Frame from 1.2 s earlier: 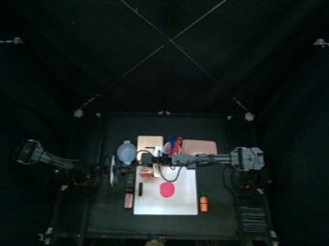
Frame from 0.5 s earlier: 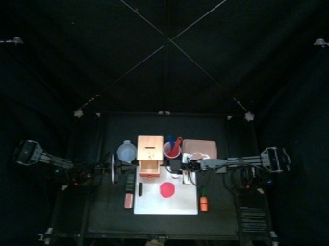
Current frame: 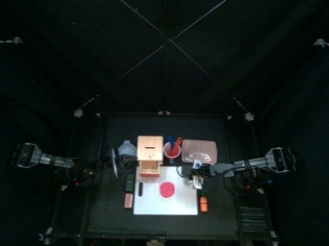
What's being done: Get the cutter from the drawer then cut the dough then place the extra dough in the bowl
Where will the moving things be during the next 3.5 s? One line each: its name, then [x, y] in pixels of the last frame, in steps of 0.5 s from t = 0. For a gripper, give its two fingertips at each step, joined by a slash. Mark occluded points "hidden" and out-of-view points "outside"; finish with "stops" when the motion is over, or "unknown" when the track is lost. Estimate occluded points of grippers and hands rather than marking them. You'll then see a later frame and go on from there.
left gripper: [137, 159]/[137, 161] [140, 154]/[140, 155] [142, 146]/[142, 148] [144, 136]/[144, 137] [150, 134]/[150, 135] stops
right gripper: [181, 172]/[182, 182] [180, 172]/[182, 182] [177, 173]/[178, 182] [167, 175]/[167, 180] [157, 179]/[157, 181] [151, 181]/[151, 183] [149, 182]/[149, 183] [148, 182]/[148, 183]

